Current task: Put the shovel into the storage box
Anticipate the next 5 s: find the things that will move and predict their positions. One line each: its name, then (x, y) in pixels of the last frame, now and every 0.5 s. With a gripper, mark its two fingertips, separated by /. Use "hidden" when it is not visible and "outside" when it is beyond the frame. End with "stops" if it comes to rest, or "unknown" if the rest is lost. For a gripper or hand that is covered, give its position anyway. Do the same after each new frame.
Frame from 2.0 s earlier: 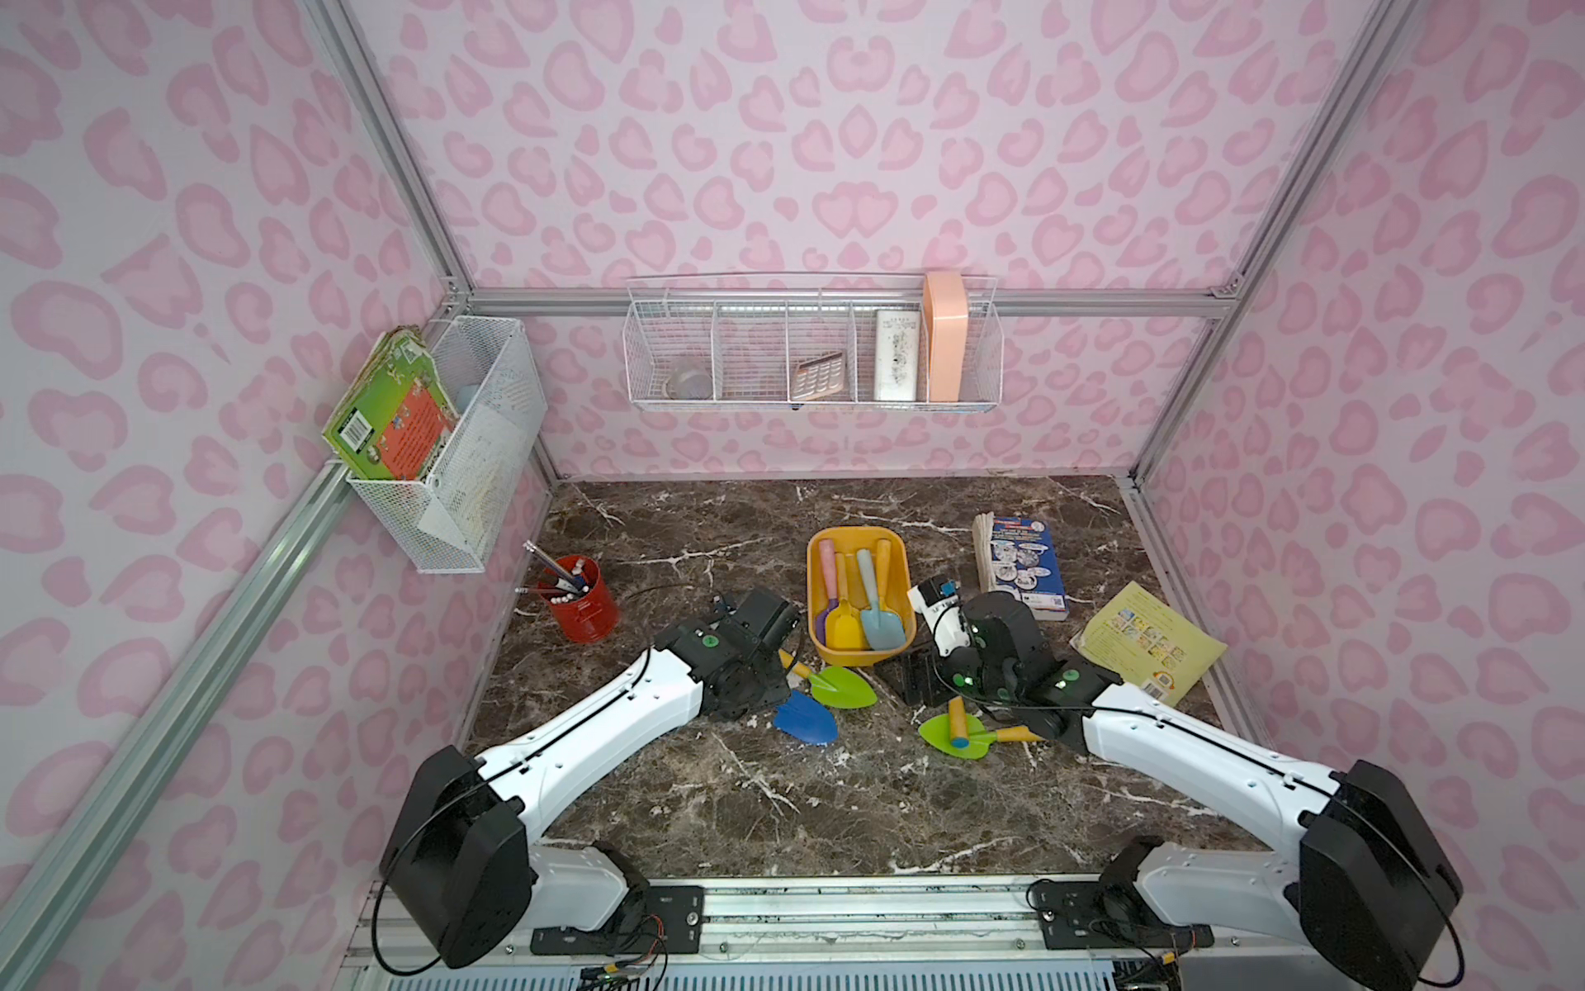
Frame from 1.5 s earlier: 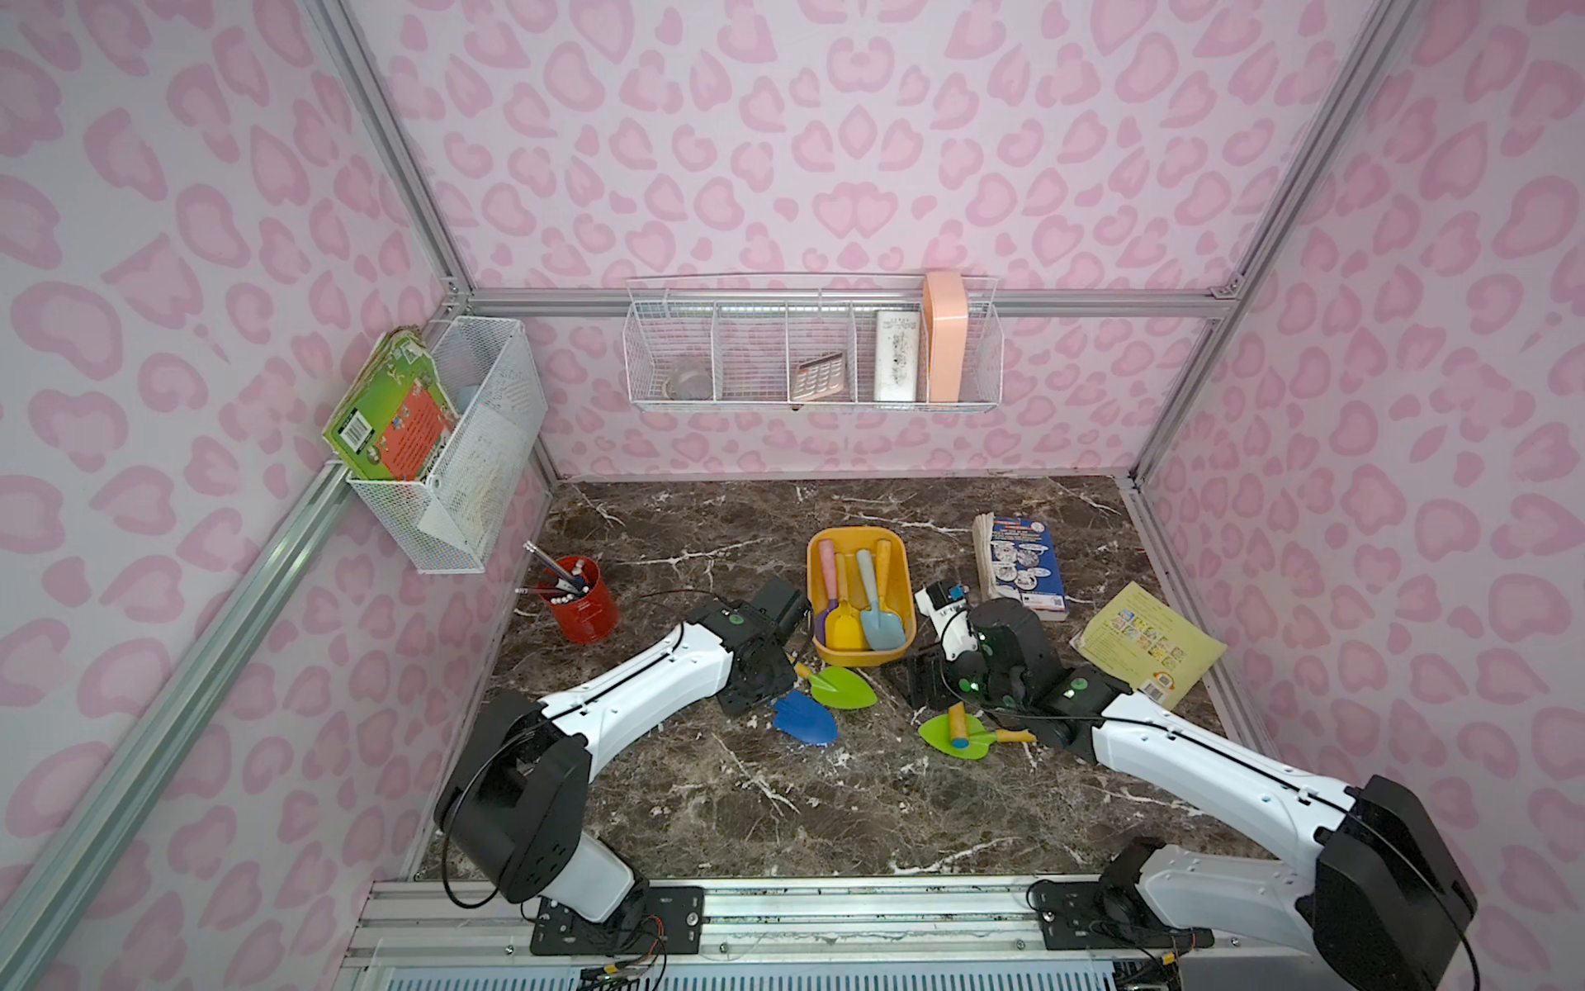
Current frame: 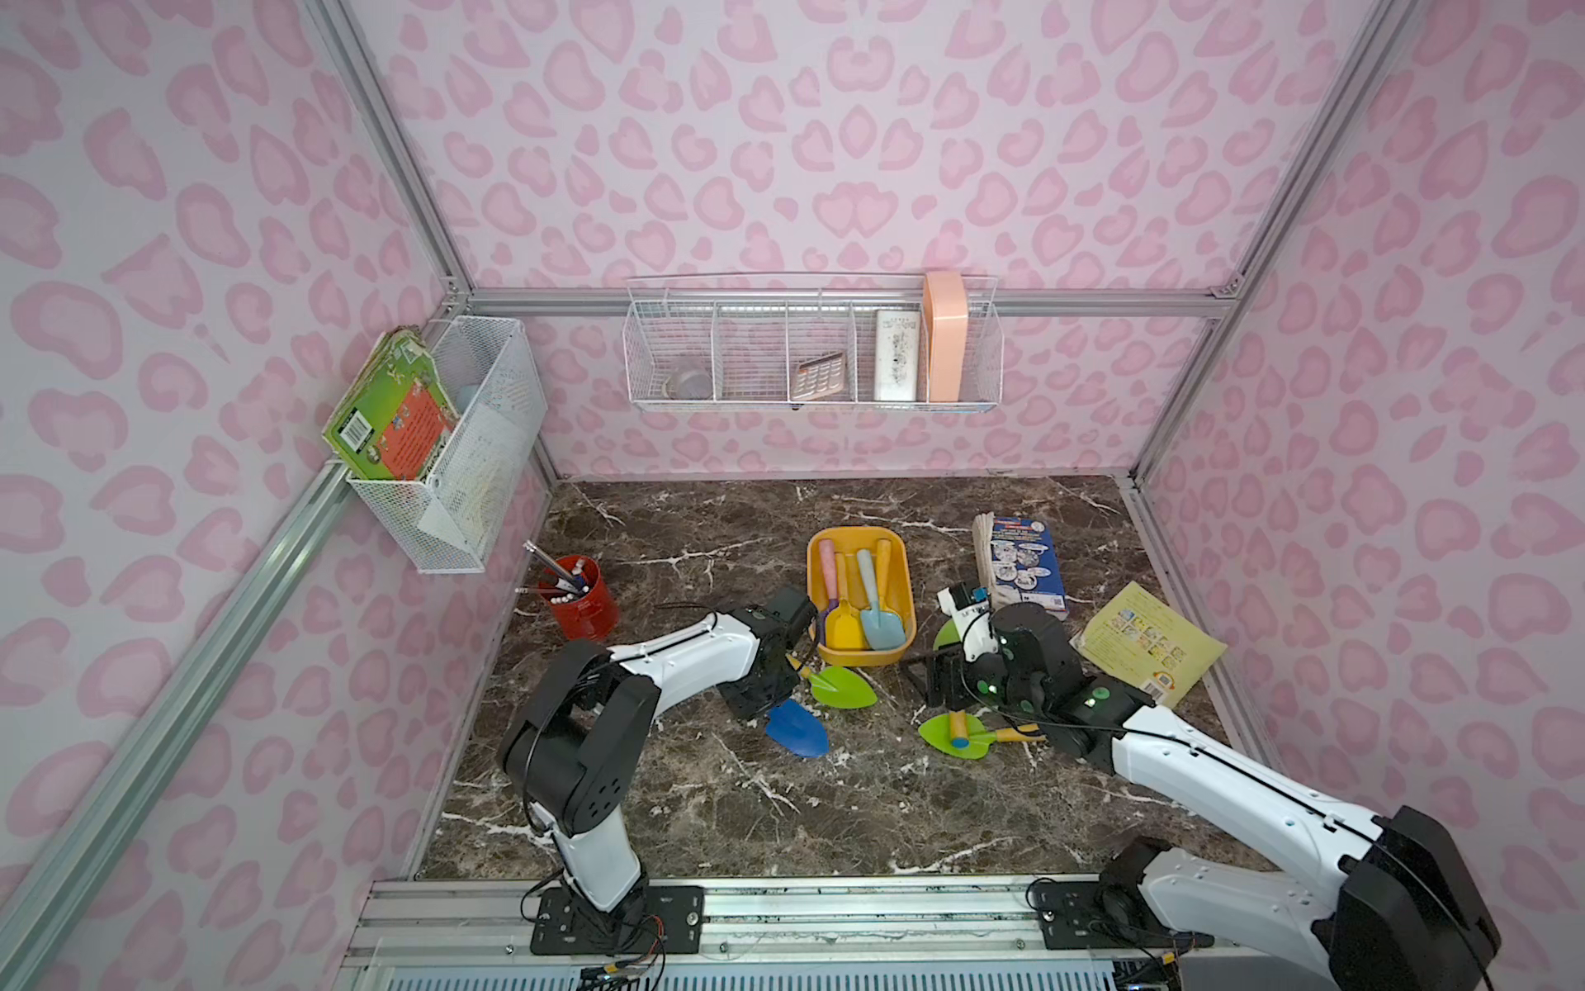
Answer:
blue shovel: (778, 711) (765, 716) (768, 696) (806, 662) (848, 628) (874, 602) (886, 586) (882, 593) stops
robot's left gripper: (754, 708)/(769, 698) (751, 705)/(760, 699) (753, 676)/(764, 671) (799, 635)/(811, 633) (844, 602)/(856, 601) (872, 577)/(882, 576) (883, 561)/(894, 560) (879, 574)/(901, 573) (886, 562)/(910, 561) (850, 603)/(876, 602) (796, 646)/(824, 644)
robot's right gripper: (901, 665)/(938, 652) (904, 665)/(941, 653) (906, 662)/(943, 650) (913, 656)/(950, 644) (926, 657)/(963, 646) (932, 660)/(969, 650) (937, 668)/(975, 661) (938, 669)/(975, 662) (938, 663)/(976, 656) (932, 655)/(969, 648) (891, 660)/(926, 645)

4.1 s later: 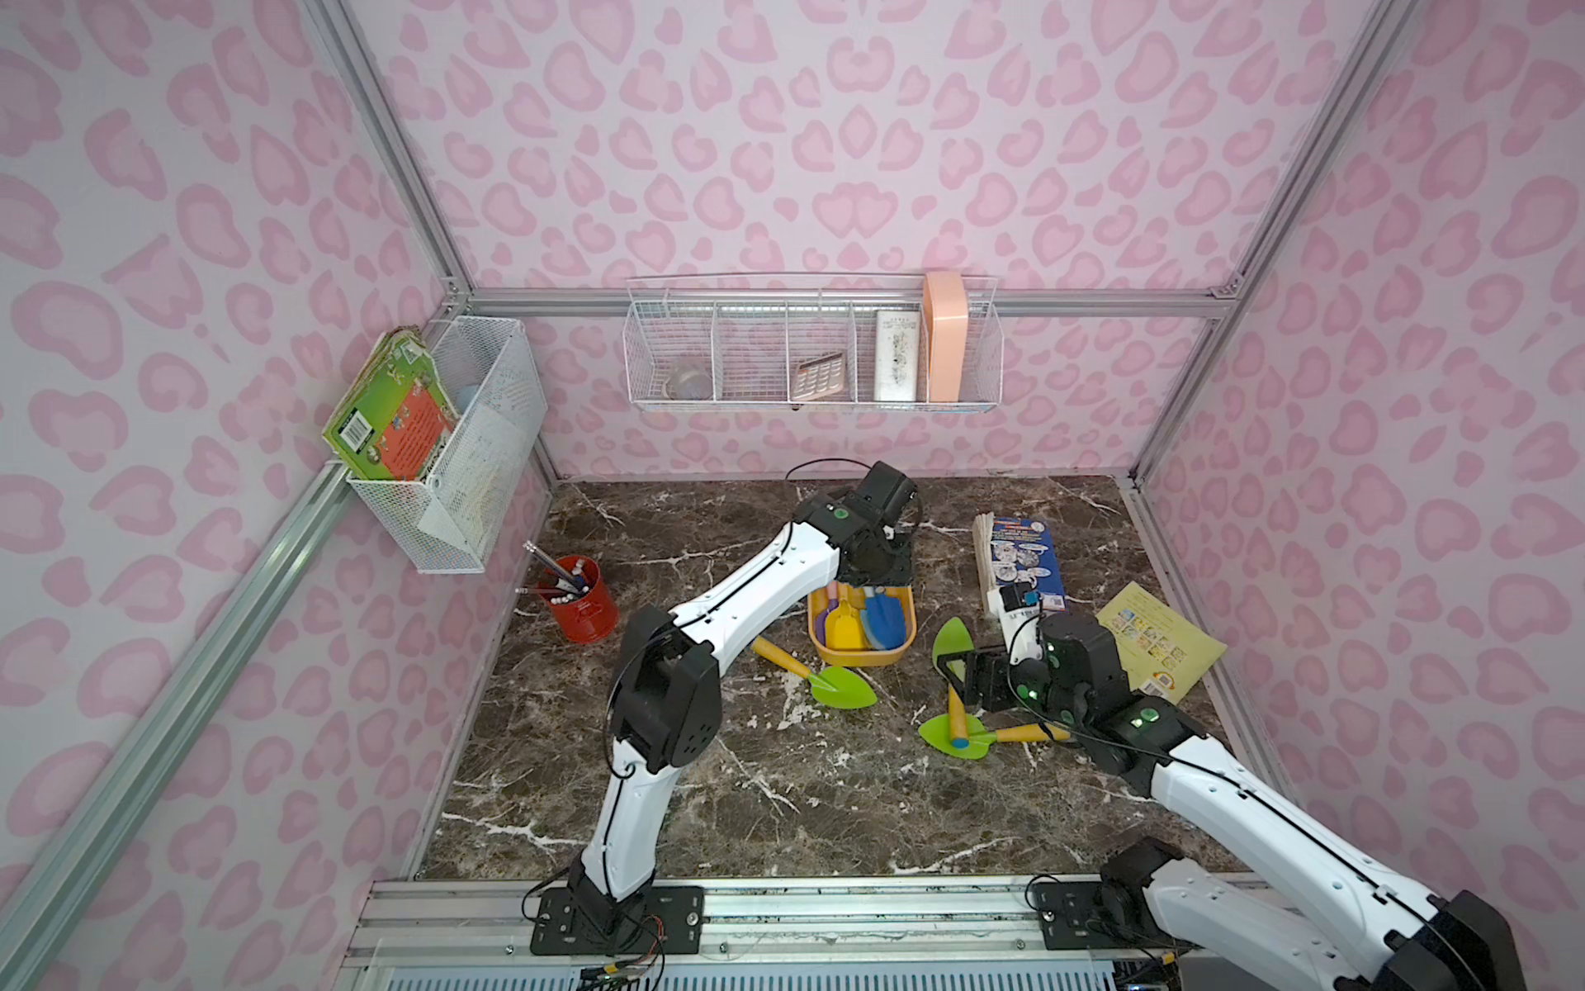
robot's left gripper: (881, 571)/(905, 570) (840, 613)/(866, 612) (781, 654)/(810, 650) (756, 690)/(786, 681) (776, 675)/(806, 659) (778, 677)/(805, 658) (779, 681)/(804, 664) (782, 681)/(798, 669) (785, 683)/(794, 678) (795, 667)/(806, 663) (827, 637)/(838, 635)
robot's right gripper: (938, 660)/(977, 653) (928, 653)/(965, 646) (879, 661)/(913, 646) (859, 661)/(892, 643) (888, 668)/(922, 652) (906, 669)/(941, 656) stops

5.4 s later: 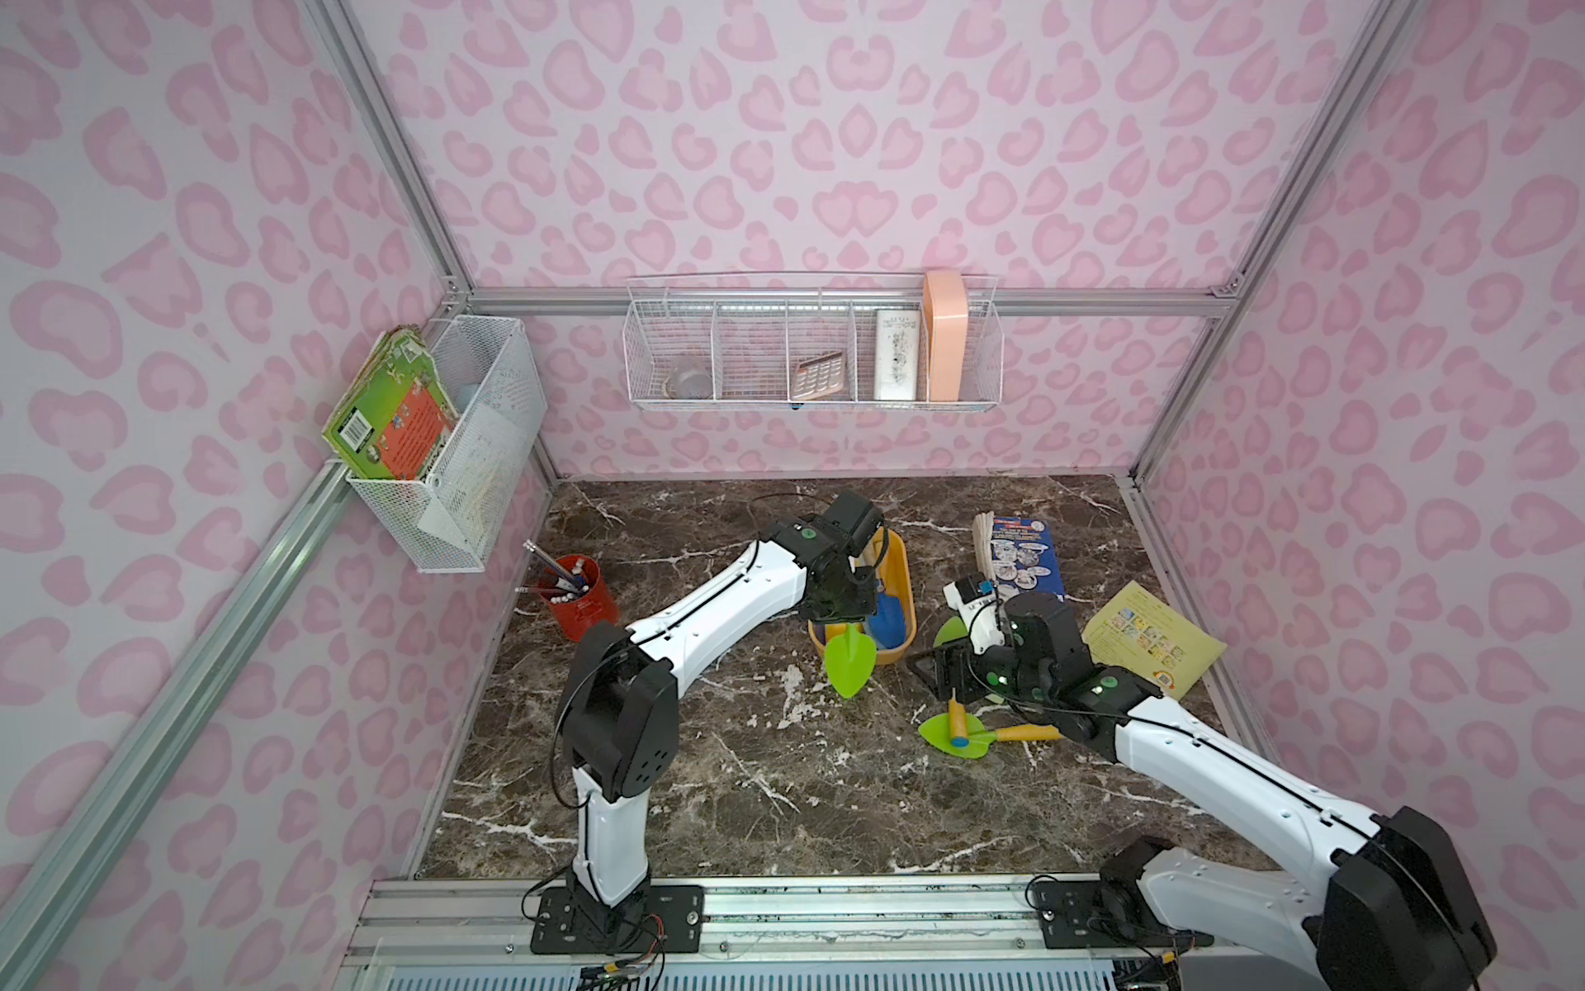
green shovel with yellow handle: (847, 634) (847, 605) stops
robot's left gripper: (849, 615)/(860, 614) (851, 586)/(862, 585) (847, 584)/(857, 583) (843, 581)/(854, 581) (840, 583)/(850, 583) (837, 578)/(855, 578) (845, 580)/(868, 581) (828, 634)/(853, 635) (832, 683)/(856, 686) (864, 704)/(887, 710) (867, 705)/(889, 712)
robot's right gripper: (908, 663)/(941, 650) (919, 662)/(953, 650) (924, 661)/(959, 651) (923, 663)/(958, 653) (924, 664)/(959, 654) (924, 664)/(958, 655) (921, 655)/(956, 646) (915, 647)/(949, 638) (917, 656)/(953, 647) (934, 665)/(973, 660) (946, 689)/(982, 688)

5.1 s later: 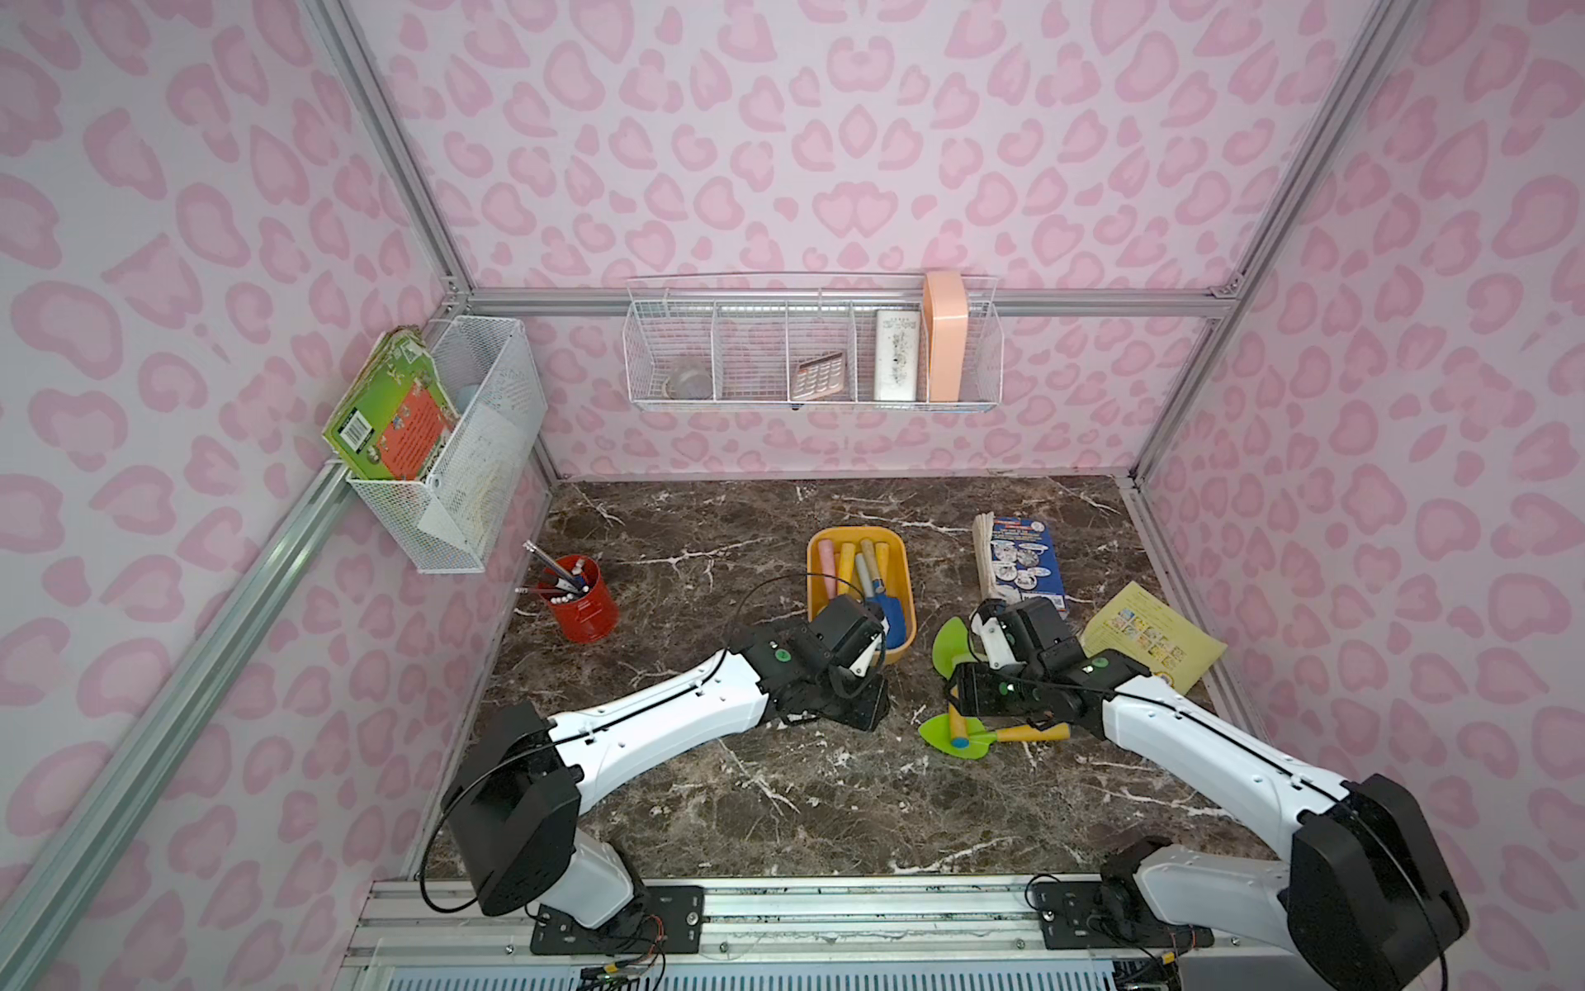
green shovel with blue-tipped yellow handle: (954, 679) (954, 679) (954, 679) (948, 673) (950, 657) (942, 617) (911, 581) (891, 576) stops
robot's left gripper: (866, 705)/(889, 712) (864, 704)/(886, 711) (859, 707)/(882, 714) (859, 706)/(881, 712) (852, 695)/(875, 700) (834, 686)/(857, 690) (818, 690)/(842, 693) (808, 697)/(832, 699) (804, 700)/(828, 702) (806, 699)/(830, 701) (810, 691)/(837, 692)
robot's right gripper: (944, 692)/(981, 691) (941, 708)/(975, 707) (941, 719)/(967, 719) (948, 718)/(960, 717) (955, 699)/(966, 700) (943, 668)/(954, 669) (913, 620)/(923, 621) (886, 610)/(896, 611) (884, 616)/(895, 618) (884, 594)/(906, 599) (899, 609)/(924, 611)

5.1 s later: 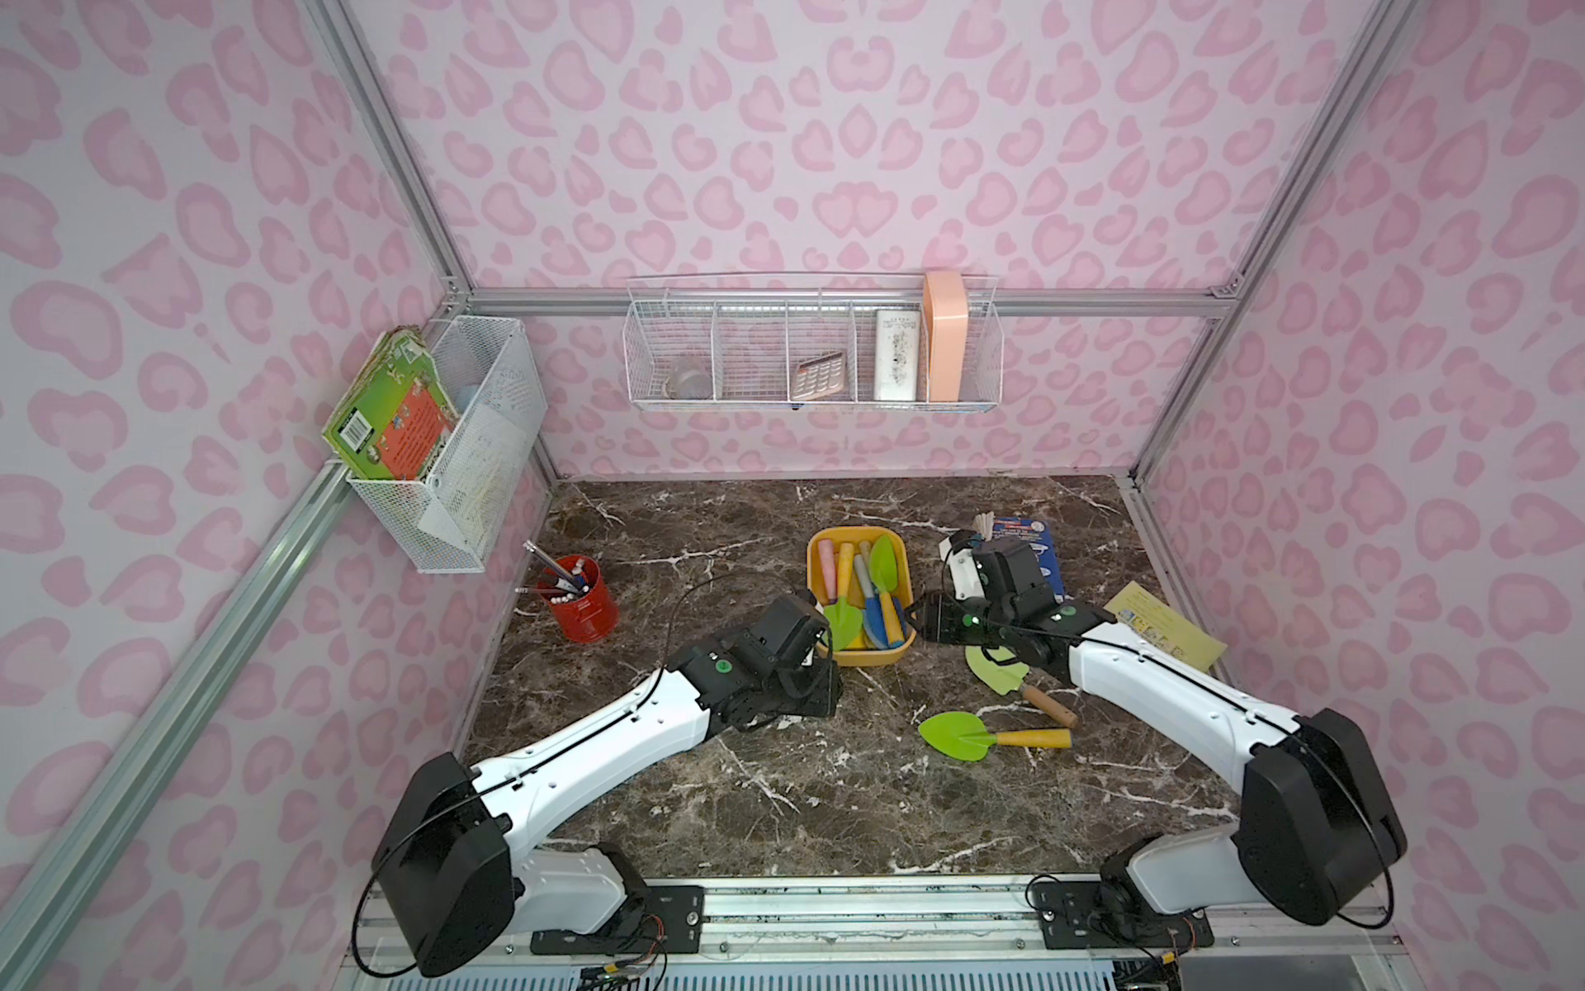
green shovel with yellow handle: (988, 736) (988, 736) (988, 736) (988, 736) (988, 736) (990, 741) (993, 747) (996, 753) (961, 675) (920, 600) (865, 572)
robot's left gripper: (815, 690)/(843, 692) (856, 699)/(884, 706) (876, 708)/(902, 717) (873, 712)/(899, 721) (878, 712)/(903, 721) (872, 717)/(898, 725) (871, 716)/(896, 724) (867, 713)/(893, 720) (804, 683)/(833, 683) (777, 693)/(806, 689) (764, 704)/(793, 700)
robot's right gripper: (905, 614)/(931, 616) (944, 634)/(974, 637) (995, 671)/(1032, 682) (1009, 717)/(1045, 736) (1012, 732)/(1046, 756) (1007, 727)/(1038, 752) (1004, 727)/(1024, 745) (1002, 725)/(1012, 733) (986, 657)/(996, 663) (916, 570)/(926, 572) (849, 542)/(859, 544)

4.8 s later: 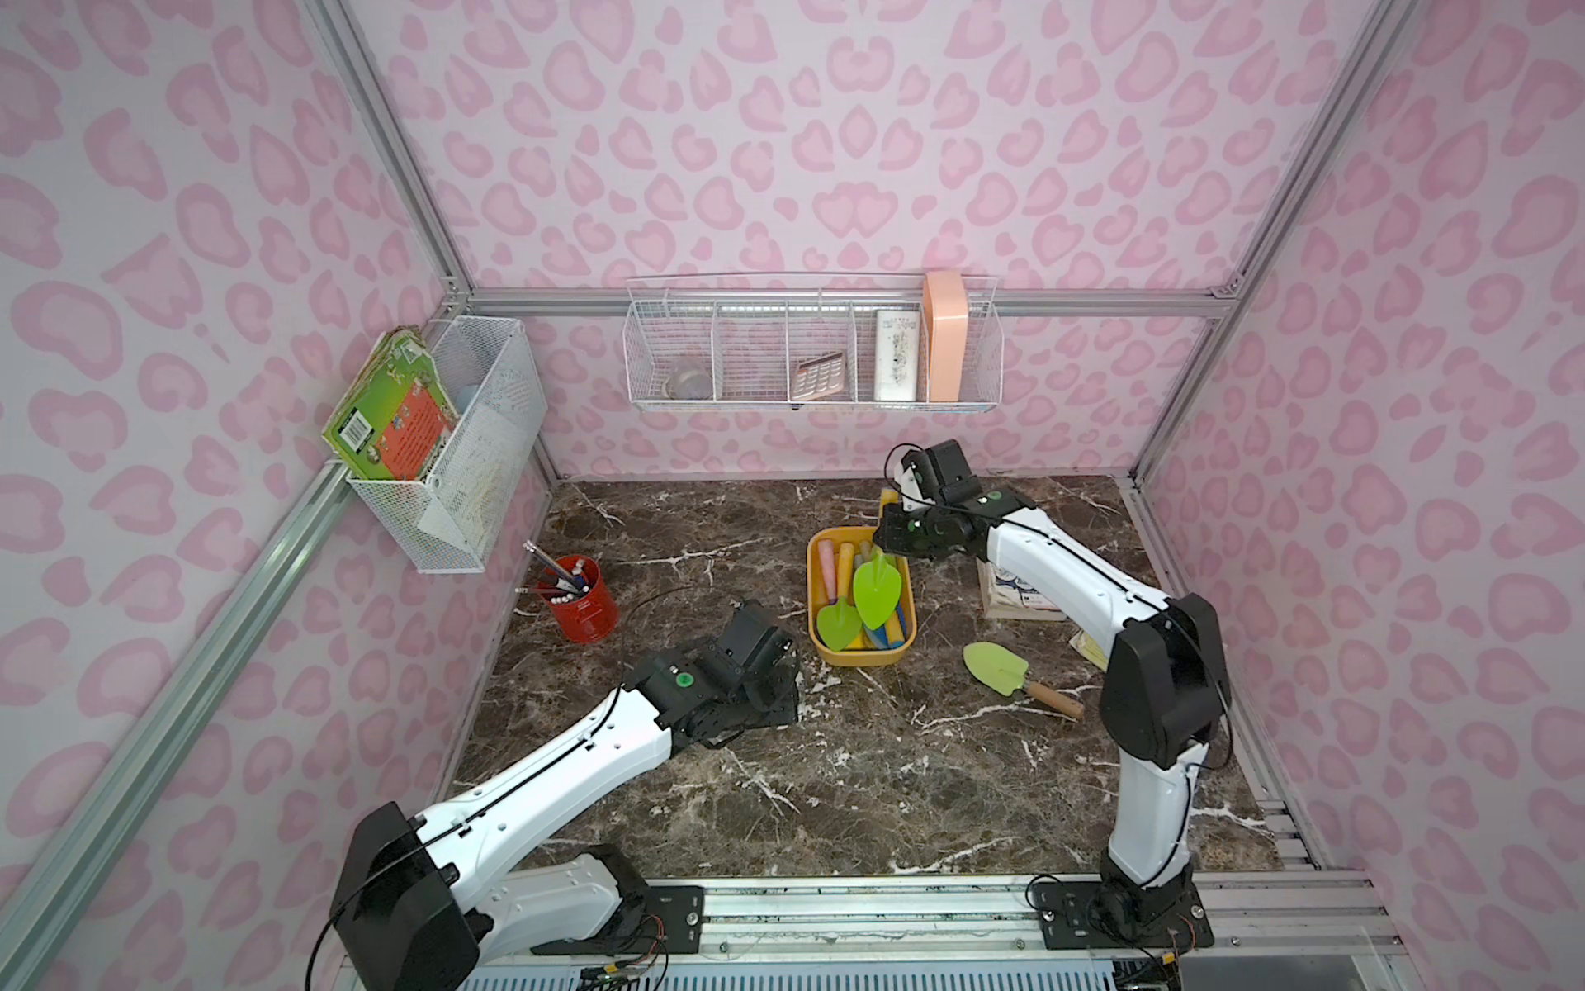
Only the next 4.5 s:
green shovel with yellow handle: (879, 565) (844, 582) (842, 595) stops
robot's left gripper: (768, 701)/(797, 697) (760, 706)/(790, 702) (760, 708)/(789, 704) (762, 709)/(792, 705) (789, 695)/(820, 693) (857, 685)/(890, 691) (904, 705)/(940, 716) stops
robot's right gripper: (874, 537)/(885, 539) (835, 557)/(845, 559) (829, 570)/(847, 573) (833, 573)/(851, 575) (871, 547)/(892, 550) (961, 589)/(988, 596) (1031, 634)/(1066, 650) (1023, 668)/(1056, 685) (1001, 683)/(1033, 696) (1020, 667)/(1060, 684)

